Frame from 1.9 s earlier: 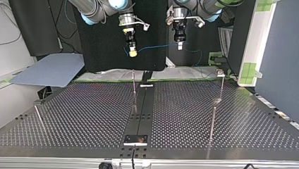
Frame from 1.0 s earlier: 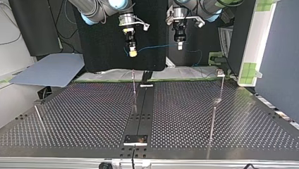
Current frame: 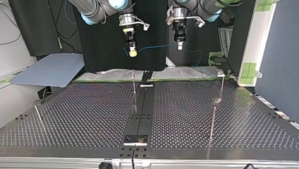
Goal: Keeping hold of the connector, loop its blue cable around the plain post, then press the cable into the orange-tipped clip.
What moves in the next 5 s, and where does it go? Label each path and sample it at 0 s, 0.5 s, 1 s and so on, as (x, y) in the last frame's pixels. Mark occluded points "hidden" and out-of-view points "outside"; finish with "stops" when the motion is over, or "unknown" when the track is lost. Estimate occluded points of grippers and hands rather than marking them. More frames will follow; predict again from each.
blue cable with connector: (174, 45) (174, 45) (174, 45) (174, 45) (173, 43) (173, 42) (173, 42) (174, 44) (174, 47) (174, 57) (172, 69)
robot's left gripper: (180, 49) (180, 49) (180, 49) (180, 49) (178, 47) (178, 45) (178, 45) (179, 45) (182, 47) (186, 59) (193, 72)
robot's right gripper: (134, 54) (134, 54) (134, 54) (134, 54) (136, 54) (137, 50) (137, 50) (137, 50) (140, 57) (140, 69) (135, 78)

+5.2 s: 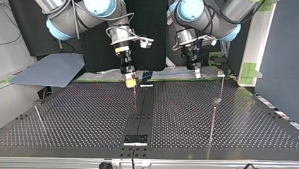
blue cable with connector: (172, 74) (174, 85) (185, 95) (193, 106) (194, 113) (193, 113) (189, 118) (189, 120) (192, 117) (190, 104) (190, 102)
robot's left gripper: (198, 77) (212, 89) (241, 103) (253, 126) (250, 135) (249, 130) (239, 130) (226, 125) (221, 120) (209, 113) (209, 113)
robot's right gripper: (132, 83) (121, 94) (123, 94) (127, 94) (127, 101) (126, 103) (128, 103) (134, 98) (143, 87) (146, 78) (147, 74)

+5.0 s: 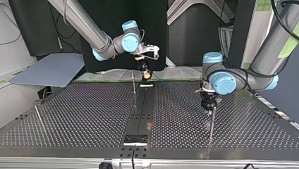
blue cable with connector: (190, 102) (190, 101) (190, 99) (189, 97) (188, 96) (187, 95) (188, 94) (187, 95) (186, 98) (184, 100) (184, 100)
robot's right gripper: (147, 74) (147, 71) (148, 65) (146, 59) (142, 54) (139, 44) (137, 45) (133, 45) (126, 46) (117, 54) (118, 60)

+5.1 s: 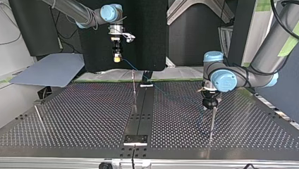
robot's left gripper: (210, 112) (210, 112) (210, 109) (208, 101) (215, 101) (210, 95) (212, 90) (213, 83) (226, 95) (236, 105) (229, 108)

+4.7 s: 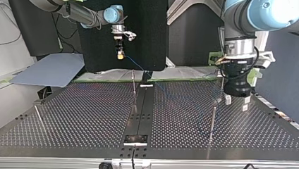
robot's left gripper: (238, 106) (220, 108) (204, 93) (211, 78) (227, 70) (238, 73) (235, 83) (220, 89) (224, 87) (229, 85) (231, 84)

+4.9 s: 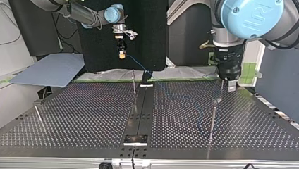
robot's left gripper: (230, 85) (230, 84) (207, 93) (187, 95) (187, 100) (185, 107) (183, 110) (192, 110) (196, 109) (193, 101) (191, 99)

